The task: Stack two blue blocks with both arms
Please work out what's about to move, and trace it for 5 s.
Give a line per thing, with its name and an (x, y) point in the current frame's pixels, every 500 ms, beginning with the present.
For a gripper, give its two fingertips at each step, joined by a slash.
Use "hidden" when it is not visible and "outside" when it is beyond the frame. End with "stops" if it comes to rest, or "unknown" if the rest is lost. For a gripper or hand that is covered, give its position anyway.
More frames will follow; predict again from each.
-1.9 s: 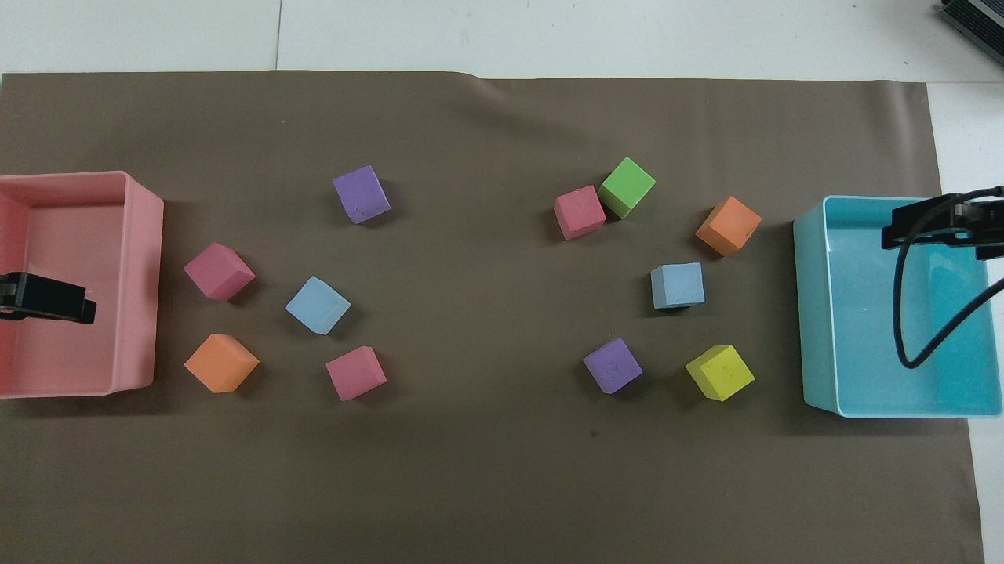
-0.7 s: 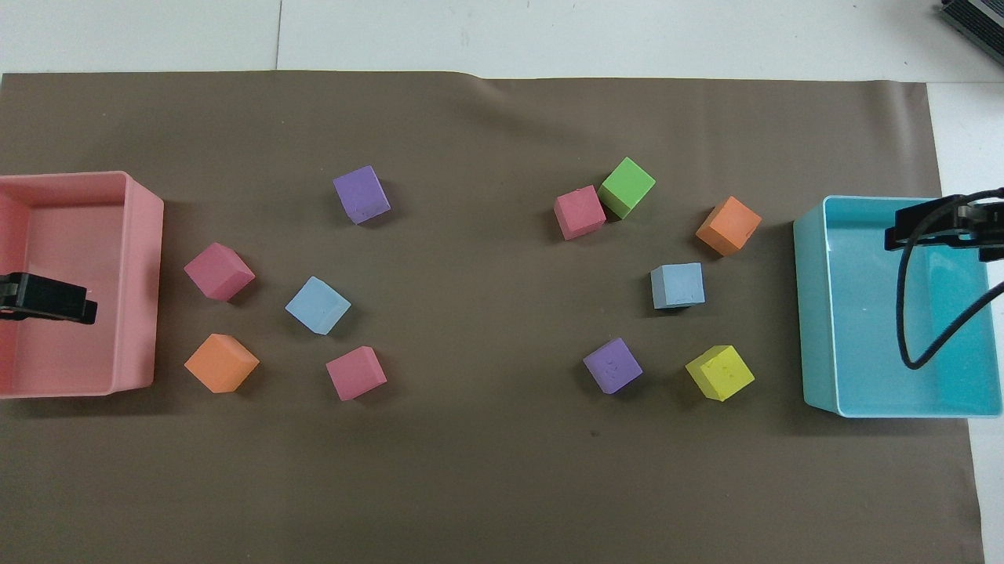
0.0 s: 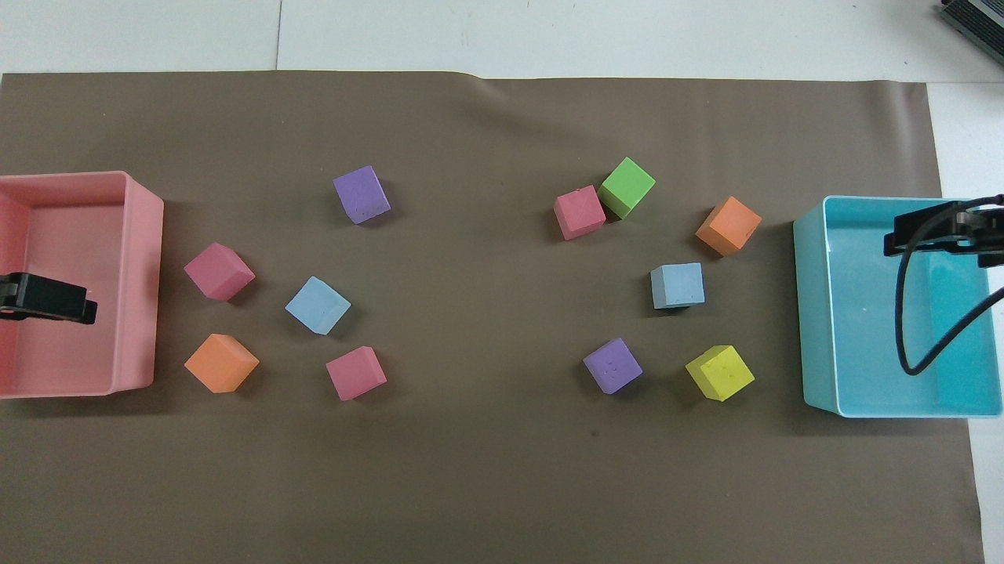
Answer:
light blue block: (678, 285) (678, 285) (678, 285) (678, 285) (678, 285) (678, 285) (678, 285) (678, 285) (677, 286) (681, 282) (646, 277)
robot's right gripper: (981, 255)/(892, 245) (984, 256)/(895, 245) (985, 257)/(897, 246) (907, 249)/(826, 240) (802, 251)/(732, 248) (750, 252)/(688, 252) (719, 263)/(663, 264) (704, 276)/(650, 278) (693, 280)/(649, 284) (693, 274)/(660, 277) (674, 263)/(637, 265)

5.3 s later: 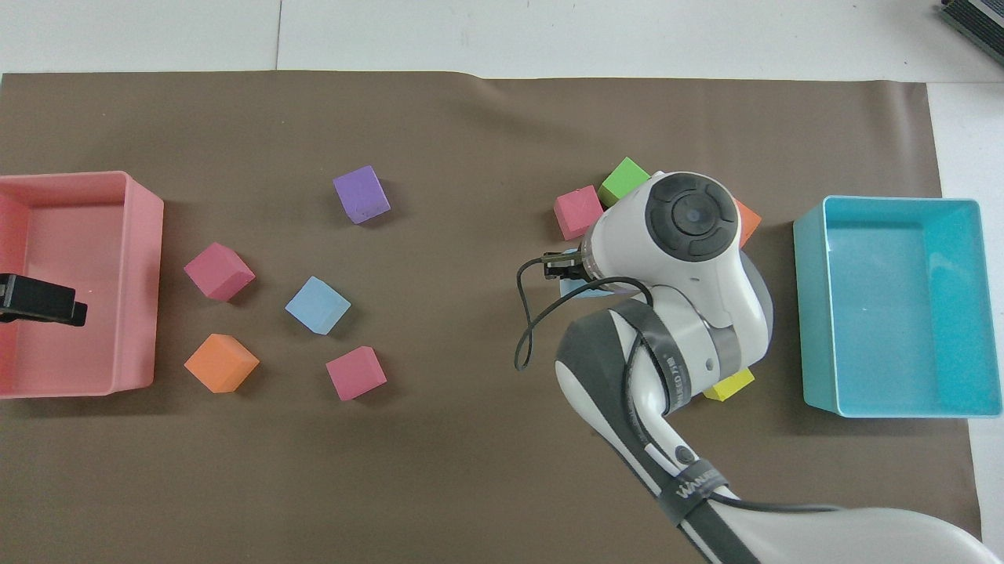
light blue block: (585, 277) (532, 298) hidden hidden (510, 296) stops
robot's left gripper: (73, 313)/outside (73, 313)/outside (73, 313)/outside (73, 313)/outside (73, 313)/outside (73, 313)/outside (83, 313)/outside (167, 312)/(76, 316) (306, 313)/(228, 318) (324, 302)/(256, 327) (341, 298)/(289, 340)
robot's right gripper: (605, 269)/(567, 270) (529, 295)/(493, 293) (518, 284)/(483, 282) (523, 287)/(488, 287) (525, 291)/(491, 293) (542, 280)/(486, 283) (554, 262)/(495, 263) (583, 252)/(534, 253) (557, 272)/(553, 272) (567, 290)/(566, 290) (564, 297)/(563, 297)

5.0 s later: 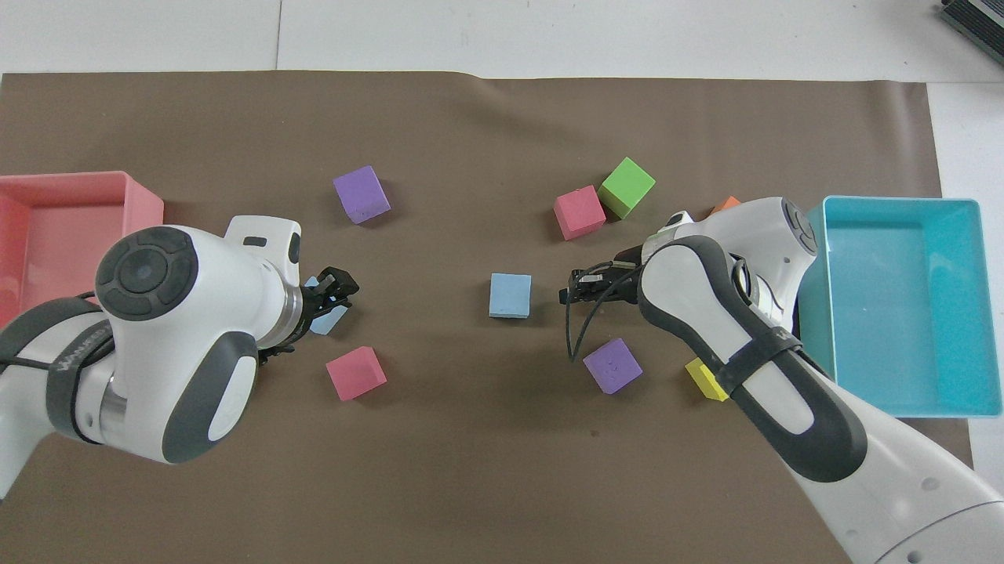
light blue block: (318, 306) (318, 306) (318, 306) (318, 306) (318, 306) (318, 306) (318, 306) (318, 306) (318, 304) (317, 297) (354, 280)
robot's left gripper: (342, 298)/(290, 339) (335, 286)/(287, 326) (317, 276)/(272, 317) (324, 278)/(280, 318) (329, 279)/(286, 318) (336, 279)/(294, 318) (340, 282)/(297, 320) (338, 286)/(300, 319) (335, 288)/(304, 316) (333, 286)/(305, 311) (345, 257)/(311, 280)

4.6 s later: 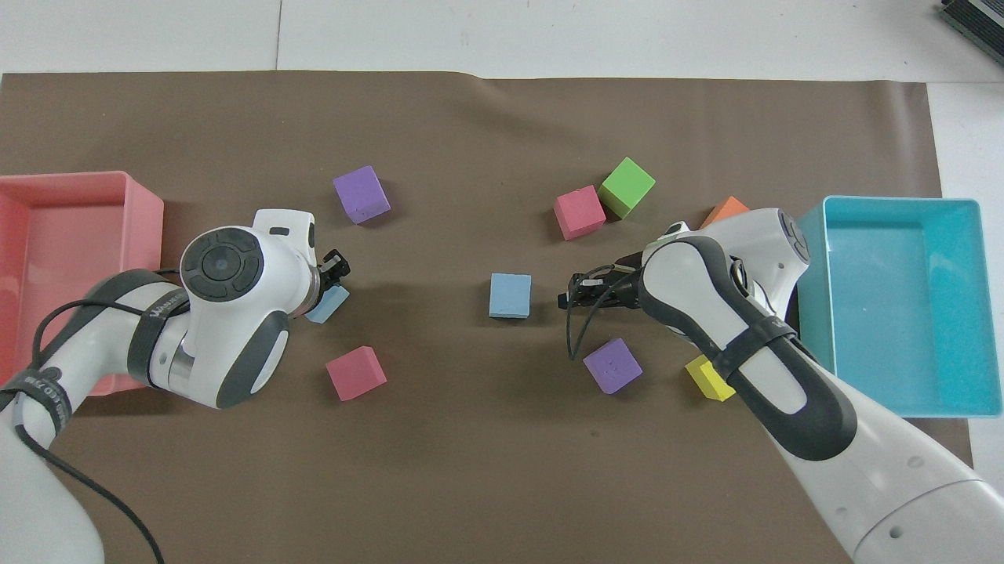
light blue block: (317, 295) (369, 274) hidden hidden hidden hidden hidden hidden hidden hidden hidden
robot's left gripper: (332, 280)/(303, 304) (366, 252)/(329, 272) (440, 259)/(398, 270) (490, 258)/(448, 263) (514, 260)/(473, 264) (538, 282)/(498, 282) (535, 283)/(495, 281) (533, 286)/(494, 284) stops

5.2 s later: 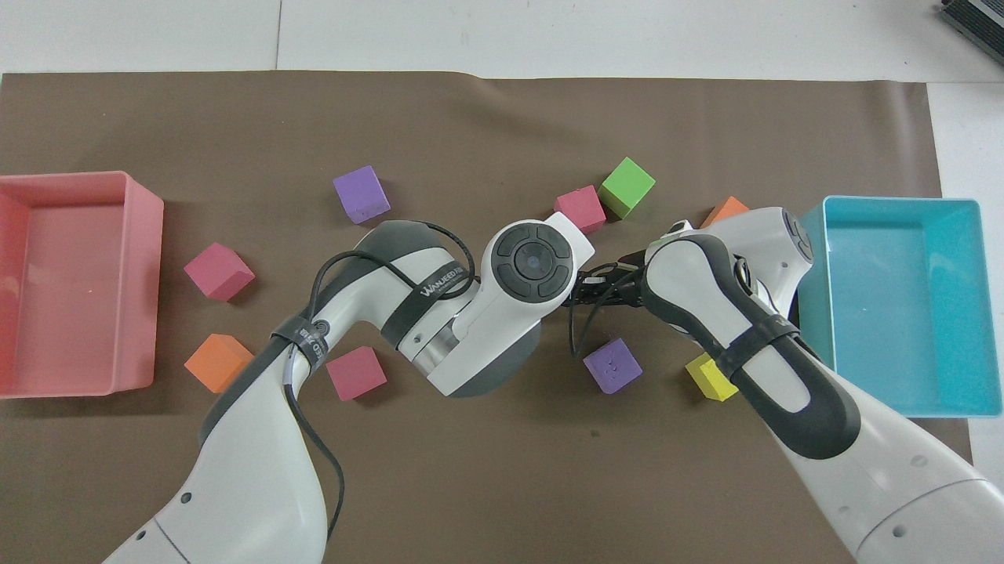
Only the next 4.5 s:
robot's left gripper: (530, 291)/(492, 289) (537, 291)/(486, 288) (535, 276)/(481, 274) (491, 250)/(425, 252) (363, 237)/(282, 238) (196, 256)/(102, 259) (127, 269)/(28, 278) (123, 270)/(24, 279) (114, 274)/(14, 285) (109, 278)/(6, 289)
robot's right gripper: (565, 299)/(564, 299) (565, 299)/(564, 299) (565, 299)/(565, 298) (576, 287)/(570, 286) (672, 265)/(627, 268) (759, 249)/(699, 257) (846, 238)/(772, 245) (927, 260)/(841, 258) (992, 302)/(896, 297) (987, 312)/(893, 306)

